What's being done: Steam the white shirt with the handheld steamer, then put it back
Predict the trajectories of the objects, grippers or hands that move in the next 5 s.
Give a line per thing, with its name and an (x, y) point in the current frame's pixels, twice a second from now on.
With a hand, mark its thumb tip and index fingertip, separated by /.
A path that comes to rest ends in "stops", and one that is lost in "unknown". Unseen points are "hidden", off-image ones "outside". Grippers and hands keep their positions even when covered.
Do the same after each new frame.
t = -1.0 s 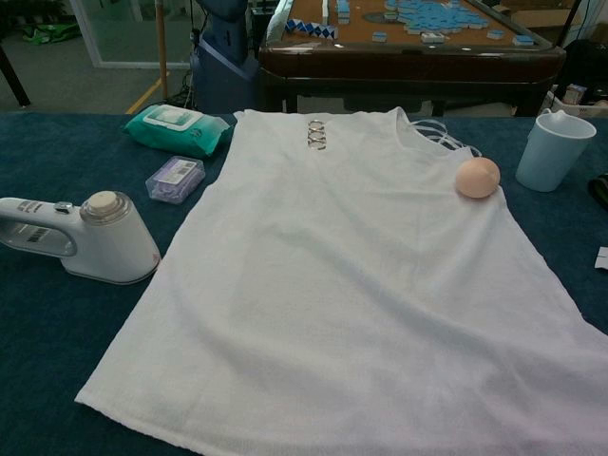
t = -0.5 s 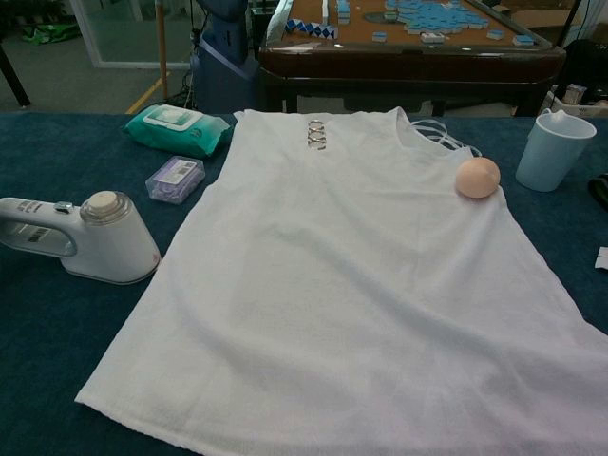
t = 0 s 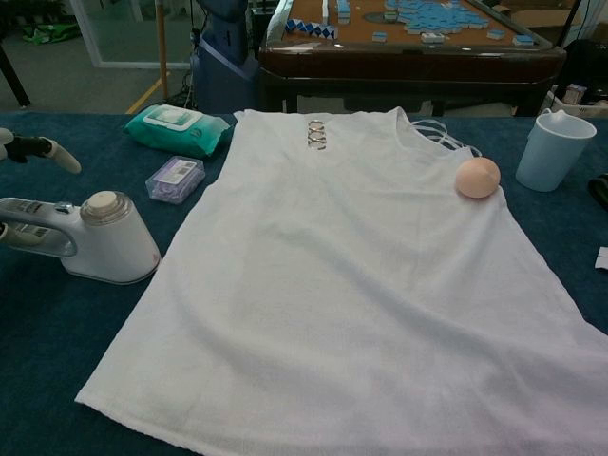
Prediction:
white handheld steamer: (89, 237) (89, 237) (93, 234) (109, 233) (102, 223) (103, 204) (126, 167) (182, 170) (239, 210) (256, 235) (246, 238)
left robot hand: (41, 240)/(79, 171) (59, 233)/(79, 194) (68, 235)/(86, 199) (84, 238)/(106, 201) (80, 225)/(91, 193) (81, 205)/(86, 174) (107, 176)/(104, 140) (160, 176)/(158, 133) (212, 206)/(216, 169) (231, 226)/(234, 192) (222, 230)/(225, 196)
right robot hand: outside outside outside outside outside outside outside (600, 244)/(517, 180) (560, 293)/(468, 267) (505, 357)/(441, 287) (504, 370)/(451, 291)

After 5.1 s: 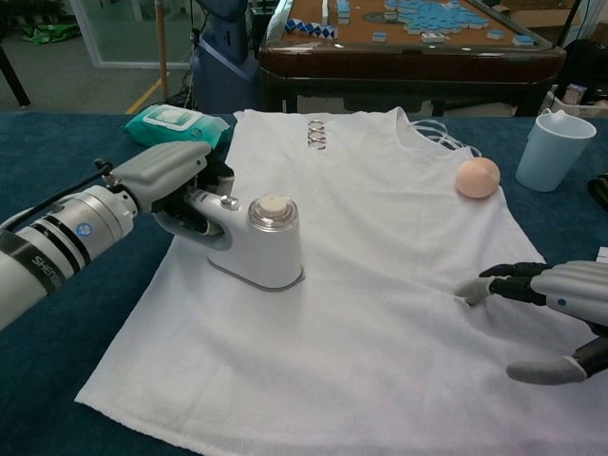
white handheld steamer: (243, 237) (213, 225) (218, 219) (272, 233) (269, 247) (232, 229) (186, 214) (136, 198) (100, 205) (91, 223) (90, 230)
left robot hand: (219, 231)/(222, 196) (191, 221)/(195, 187) (195, 214)/(198, 180) (246, 226)/(248, 191) (244, 238)/(247, 204) (209, 225)/(209, 193) (166, 214)/(165, 182) (114, 196)/(114, 164) (73, 202)/(76, 170) (60, 223)/(86, 164) (59, 225)/(80, 159)
right robot hand: (507, 370)/(455, 292) (515, 368)/(460, 289) (517, 367)/(461, 285) (520, 367)/(464, 284) (523, 366)/(466, 283) (520, 366)/(464, 284) (518, 364)/(462, 282) (515, 329)/(459, 247) (530, 256)/(472, 173) (557, 214)/(499, 132) (592, 192)/(540, 106)

